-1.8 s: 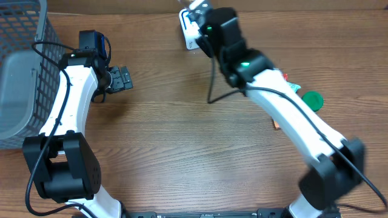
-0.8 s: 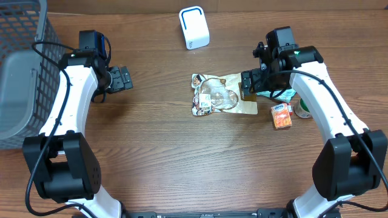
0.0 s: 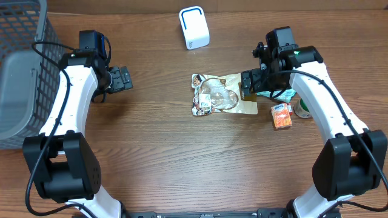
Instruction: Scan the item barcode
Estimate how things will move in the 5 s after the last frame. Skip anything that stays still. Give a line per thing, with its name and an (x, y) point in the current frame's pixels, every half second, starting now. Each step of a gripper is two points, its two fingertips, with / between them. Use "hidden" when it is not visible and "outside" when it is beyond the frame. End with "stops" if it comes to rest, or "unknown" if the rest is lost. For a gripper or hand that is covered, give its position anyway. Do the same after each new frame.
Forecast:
robot's left gripper: (99, 94)/(127, 85) (99, 93)/(127, 85) (105, 75)/(139, 69) (106, 75)/(140, 70) (72, 86)/(116, 81) (63, 105)/(109, 100) (82, 169)/(121, 164) (83, 172)/(122, 167) (82, 168)/(121, 163) (66, 92)/(97, 92) (27, 77)/(59, 89)

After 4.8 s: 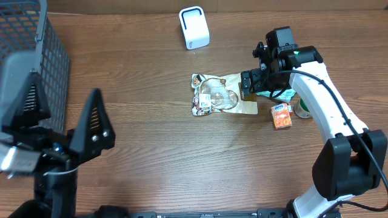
robot's left gripper: (41, 72)/(93, 86) outside/(18, 88) (17, 110)/(38, 114) (42, 125)/(65, 120) (61, 120)/(85, 107) (77, 120)/(104, 105) (95, 126)/(122, 114) (103, 148)/(129, 136) (96, 137)/(124, 125) (91, 133)/(119, 122) (91, 133)/(119, 122)

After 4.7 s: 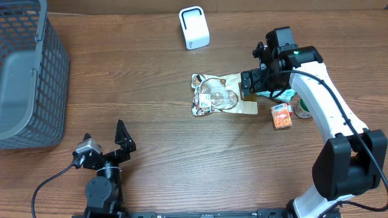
robot's left gripper: (91, 133)/(119, 122) (91, 133)/(119, 122) (91, 133)/(119, 122) (91, 133)/(119, 122) (98, 127)/(131, 125) (103, 126)/(137, 128) (103, 126)/(137, 128) (95, 127)/(129, 127) (95, 127)/(129, 127) (90, 129)/(124, 126) (88, 130)/(122, 126)

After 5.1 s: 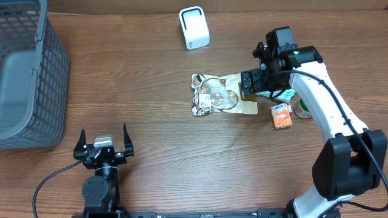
robot's right gripper: (242, 89)/(269, 84) (242, 89)/(269, 84) (242, 89)/(269, 84) (242, 89)/(269, 84) (242, 89)/(269, 84) (253, 76)/(285, 69) (277, 84)/(318, 72) (292, 122)/(335, 108) (283, 129)/(325, 112) (263, 128)/(298, 113) (261, 128)/(291, 119)

